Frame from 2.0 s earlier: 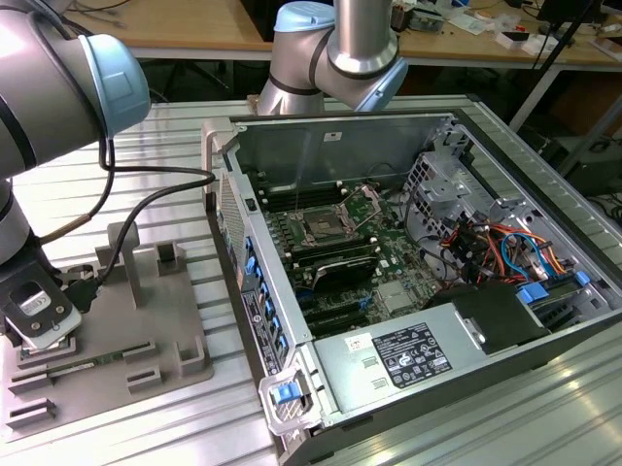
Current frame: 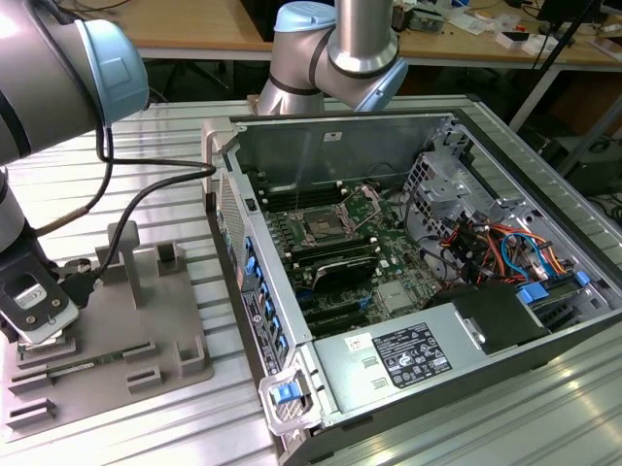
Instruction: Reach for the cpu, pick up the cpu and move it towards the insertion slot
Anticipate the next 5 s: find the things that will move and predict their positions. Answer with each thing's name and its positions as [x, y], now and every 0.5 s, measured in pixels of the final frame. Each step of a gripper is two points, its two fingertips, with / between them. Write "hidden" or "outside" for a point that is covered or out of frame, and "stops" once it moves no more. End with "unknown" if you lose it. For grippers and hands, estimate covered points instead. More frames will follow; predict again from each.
silver square CPU: [43, 334] [39, 329] [37, 327] [36, 326] [35, 325] [35, 323] [34, 322] stops
gripper: [68, 322]/[24, 333] [65, 316]/[19, 327] [64, 316]/[19, 327] [64, 316]/[18, 326] [63, 314]/[17, 325] [62, 313]/[16, 323] stops

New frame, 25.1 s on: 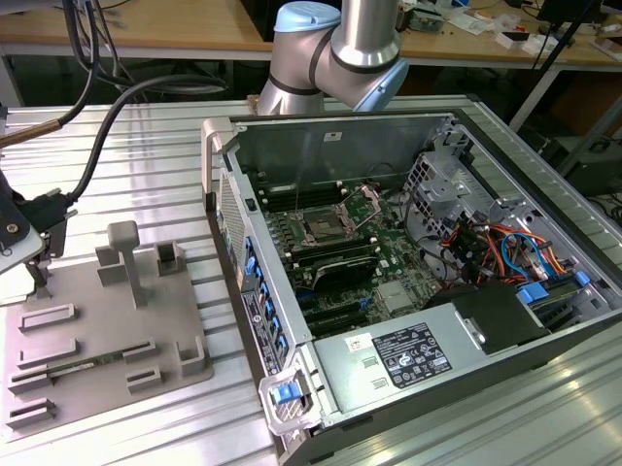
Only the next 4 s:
silver square CPU: [12, 285] [11, 283] [10, 281] [9, 279] [8, 278] [7, 276] [6, 274] stops
gripper: [42, 280]/outside [42, 279]/outside [40, 277]/outside [39, 275]/outside [39, 274]/outside [38, 272]/outside [37, 270]/outside stops

